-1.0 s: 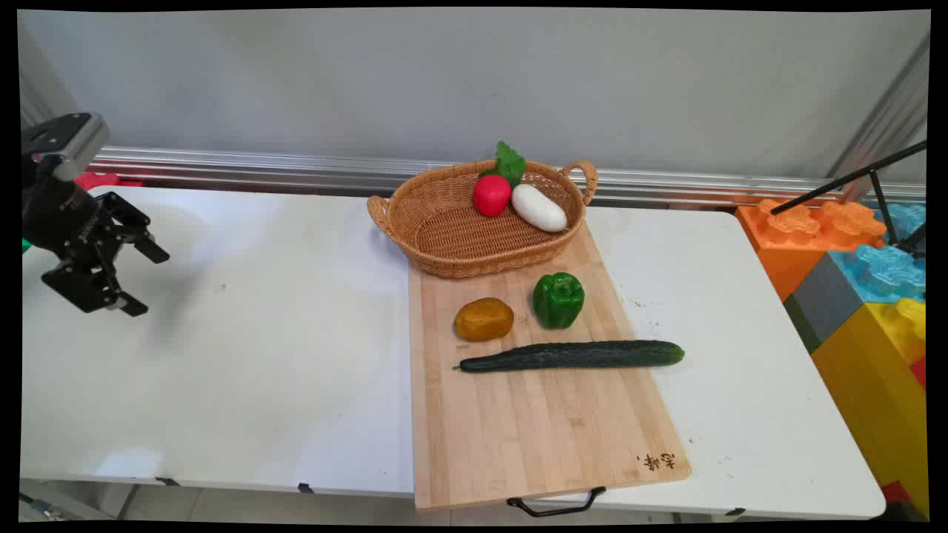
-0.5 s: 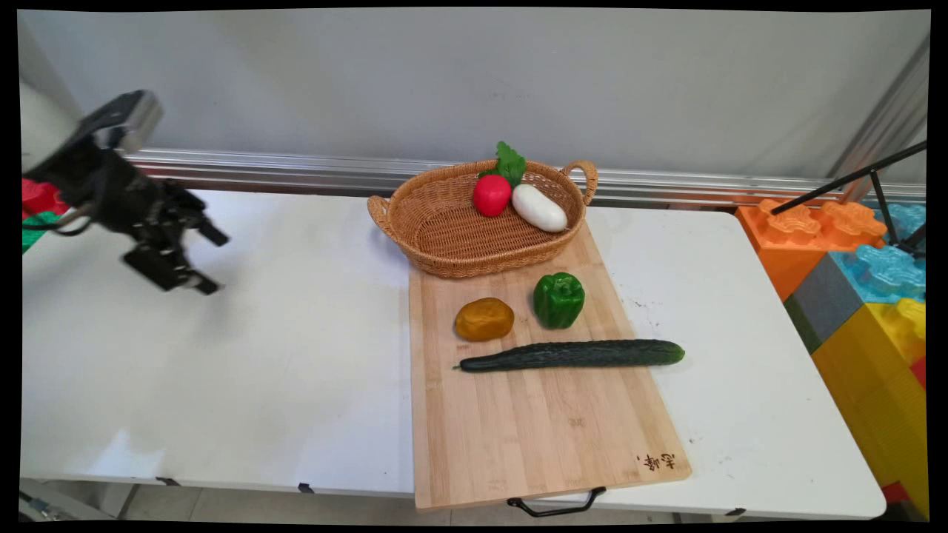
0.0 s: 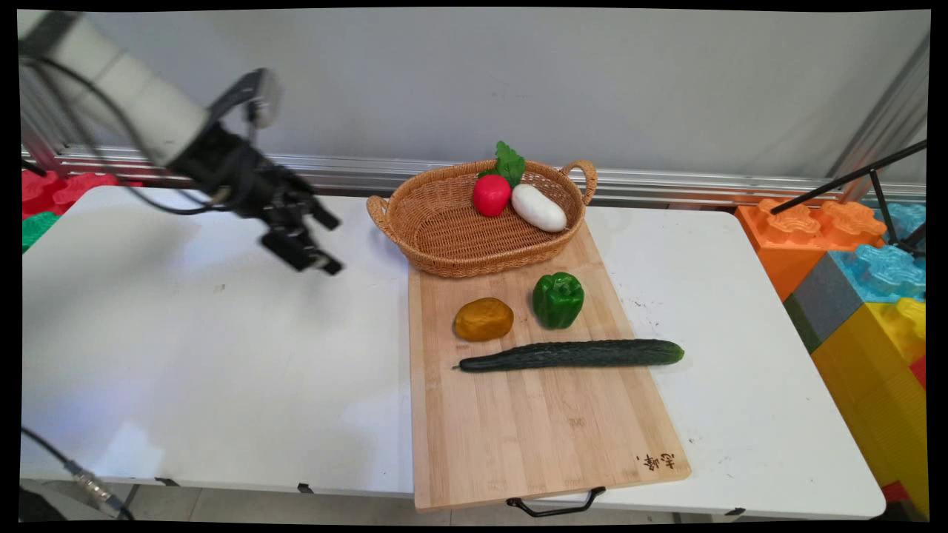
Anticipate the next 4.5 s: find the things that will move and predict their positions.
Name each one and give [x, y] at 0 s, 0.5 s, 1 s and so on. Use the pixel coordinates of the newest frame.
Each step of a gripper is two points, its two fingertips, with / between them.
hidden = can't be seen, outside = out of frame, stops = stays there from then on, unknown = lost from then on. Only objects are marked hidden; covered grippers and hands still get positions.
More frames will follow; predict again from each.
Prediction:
yellow-brown potato: [483, 320] [483, 320] [483, 320] [483, 320] [483, 319] [485, 313] [494, 278] [491, 209] [476, 177] [464, 187]
black robot gripper: [336, 225]/[338, 269] [400, 231]/[414, 274] [437, 259]/[457, 300] [459, 278]/[479, 318] [469, 289]/[486, 327] [474, 295]/[489, 325] [484, 264]/[498, 291] [484, 196]/[498, 221] [472, 163]/[486, 187] [462, 172]/[475, 196]

